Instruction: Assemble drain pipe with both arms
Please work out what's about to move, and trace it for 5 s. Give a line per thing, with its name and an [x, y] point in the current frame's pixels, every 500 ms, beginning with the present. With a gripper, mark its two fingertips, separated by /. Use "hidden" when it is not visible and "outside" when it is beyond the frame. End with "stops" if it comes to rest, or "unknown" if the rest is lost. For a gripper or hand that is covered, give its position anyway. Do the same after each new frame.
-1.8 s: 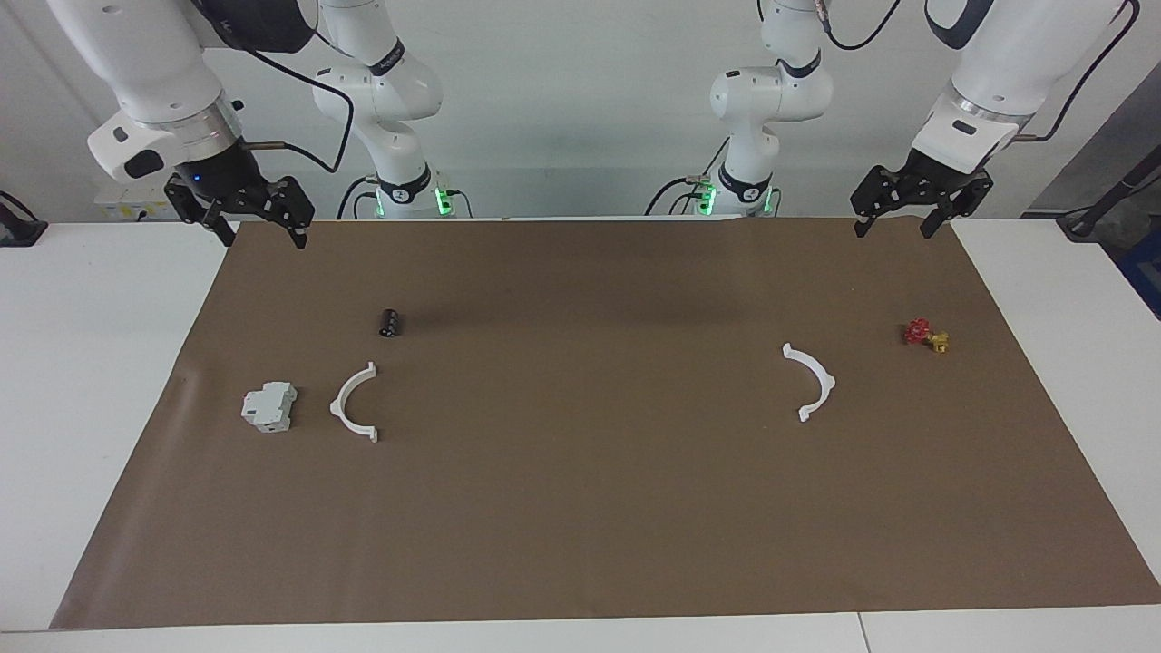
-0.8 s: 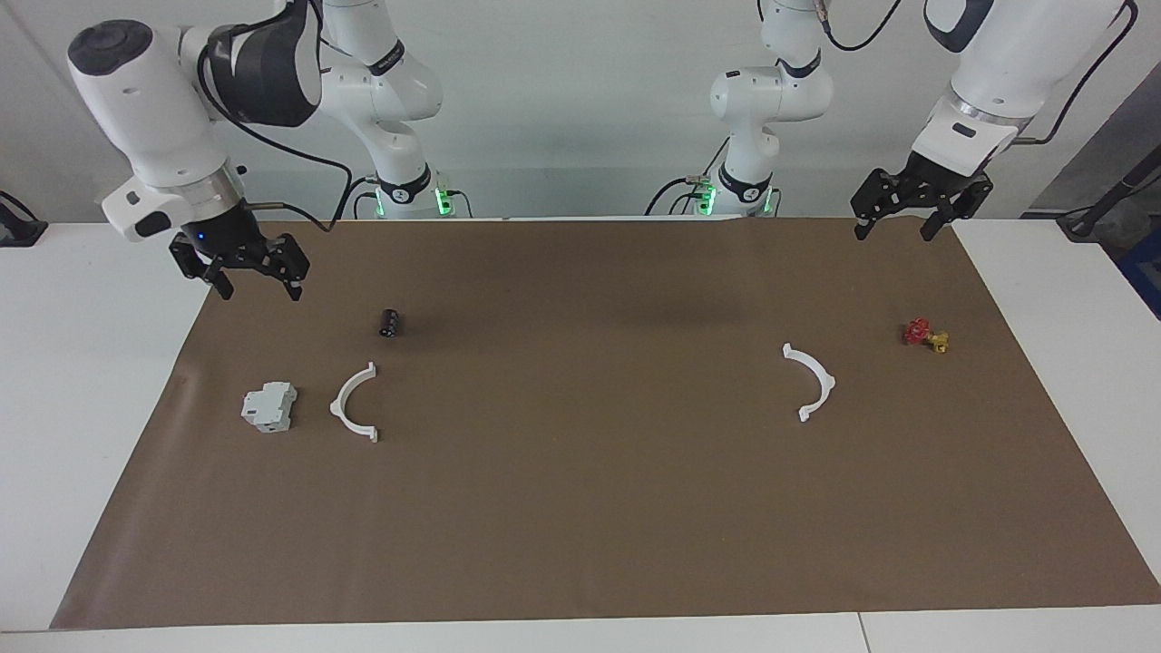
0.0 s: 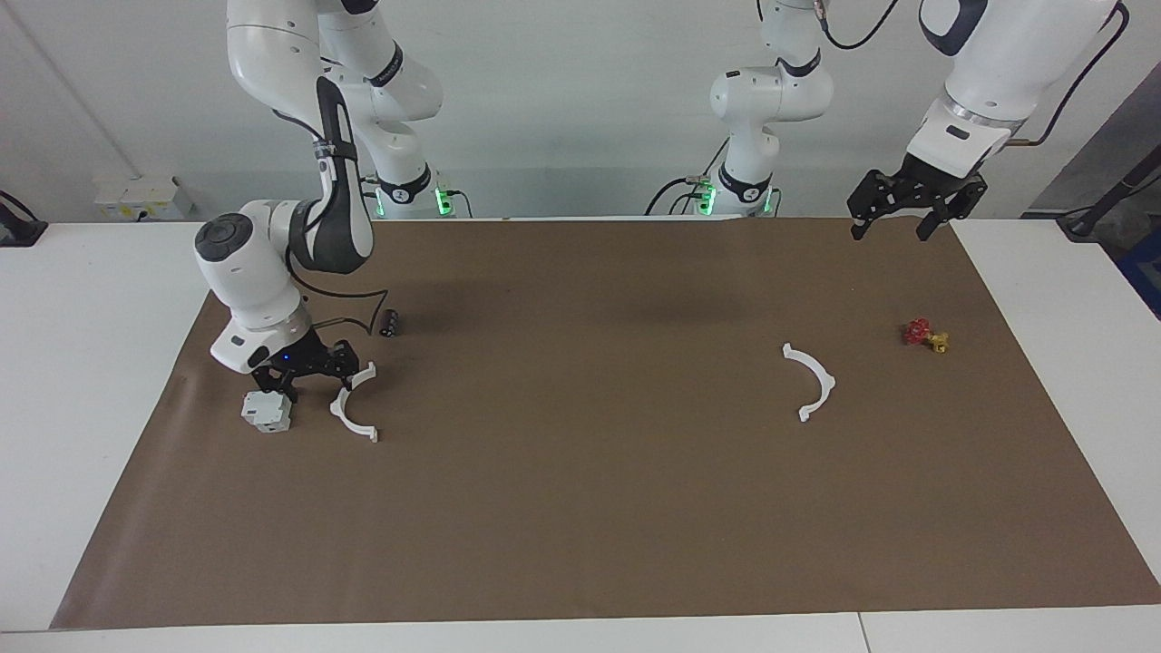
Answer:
white half-ring pipe clamp: [352, 401] [352, 401] [353, 398] [383, 390] [478, 377] [540, 373] [570, 371] stops
robot's left gripper: [861, 234]/[922, 234] [861, 234]/[922, 233] [860, 235]/[921, 234] [860, 235]/[921, 234] [860, 235]/[921, 234] [861, 235]/[921, 235] [860, 236]/[921, 235] [859, 241]/[920, 240] [856, 254]/[916, 253] [838, 303]/[894, 302] [827, 355]/[876, 351]
robot's right gripper: [296, 398]/[346, 387] [309, 403]/[354, 391] [326, 407]/[349, 400] [335, 403]/[346, 399] [459, 378]/[471, 377] [534, 374]/[545, 374] [547, 375]/[557, 374] [549, 373]/[562, 372] [508, 377]/[557, 378] [348, 346]/[402, 349] [250, 316]/[307, 320]

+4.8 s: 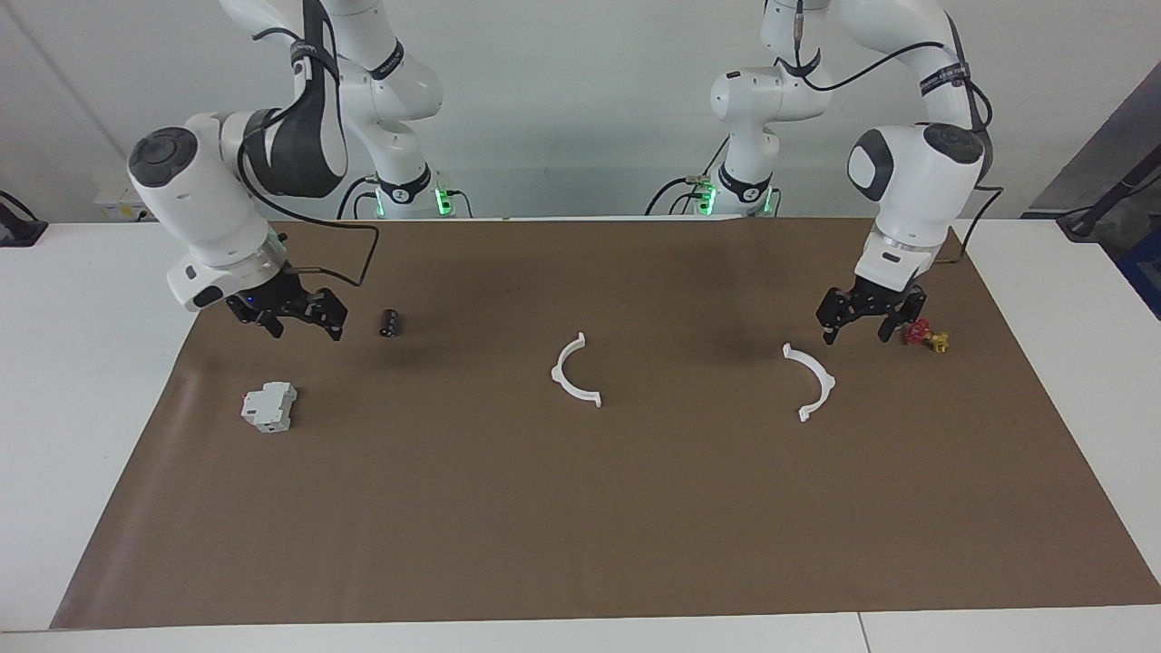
white half-ring pipe clamp: [811, 381] [811, 381] [811, 381] [811, 381] [811, 381] [810, 381] [793, 383] [739, 382] [659, 363] [630, 360] [629, 366]
robot's left gripper: [834, 340]/[884, 336] [814, 372]/[860, 367] [815, 377]/[860, 371] [800, 378]/[838, 364] [799, 378]/[837, 364] [805, 378]/[827, 371] [817, 376]/[821, 375] [743, 374]/[746, 373] [662, 351]/[665, 350] [633, 346]/[636, 345] [635, 354]/[637, 352]
robot's right gripper: [283, 333]/[338, 336] [220, 270]/[284, 275] [233, 253]/[300, 255] [224, 241]/[293, 242] stops

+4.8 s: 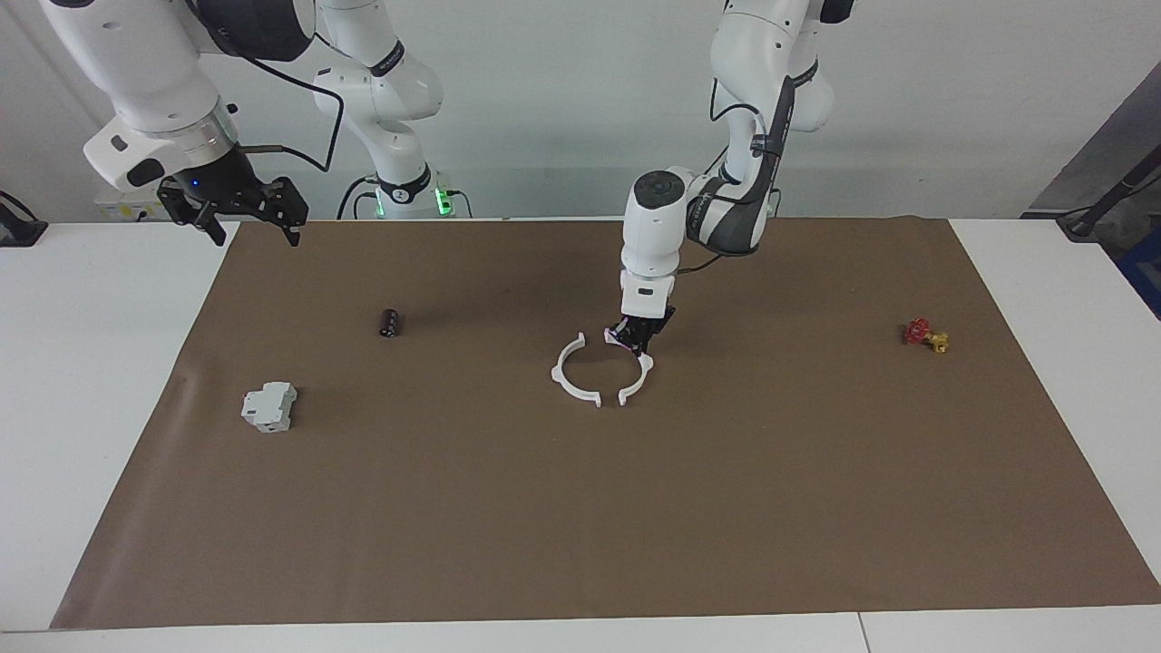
robot's left gripper: [637, 355]/[640, 353] [631, 353]/[633, 351] [633, 352]/[636, 350] [629, 351]/[632, 349] [615, 353]/[617, 351] [615, 354]/[617, 352] [614, 354]/[617, 352] [613, 354]/[616, 352] [601, 360]/[628, 341] [627, 350]/[665, 325] [748, 365]/[793, 341]

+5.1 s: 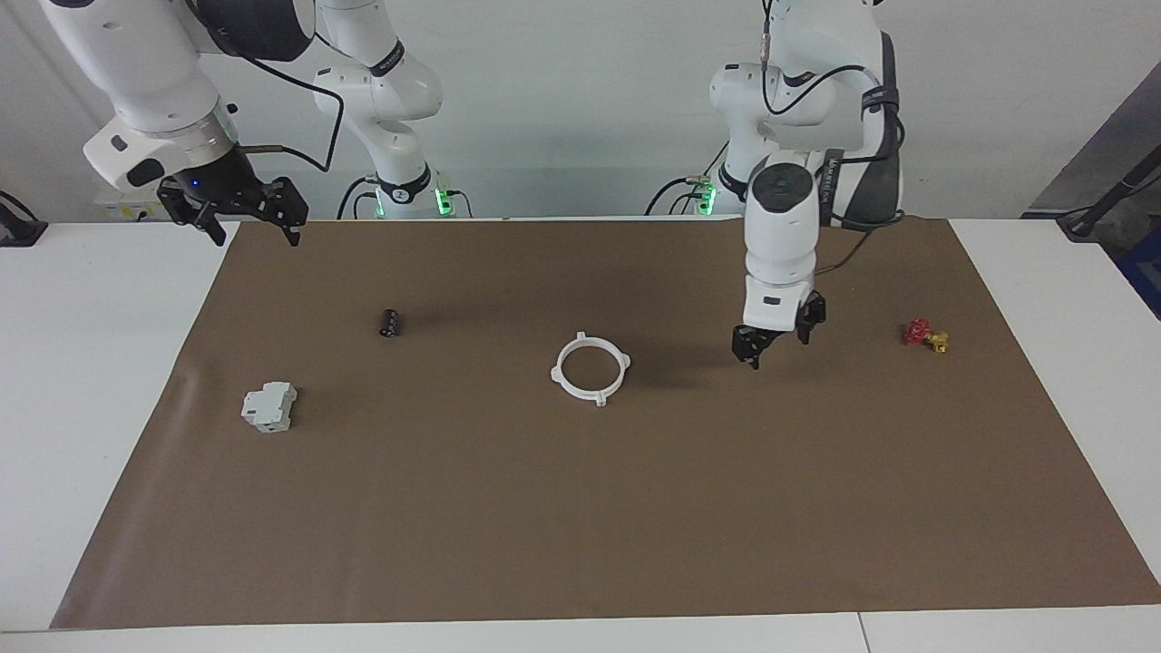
robot's left gripper: [764, 366]/[809, 342] [847, 353]/[899, 341] [894, 334]/[946, 331] [899, 267]/[958, 266] [866, 256]/[929, 255] [824, 245]/[889, 245] [832, 229]/[897, 228] [828, 210]/[893, 209] [831, 211]/[896, 210] [846, 213]/[910, 210] [862, 216]/[926, 211]

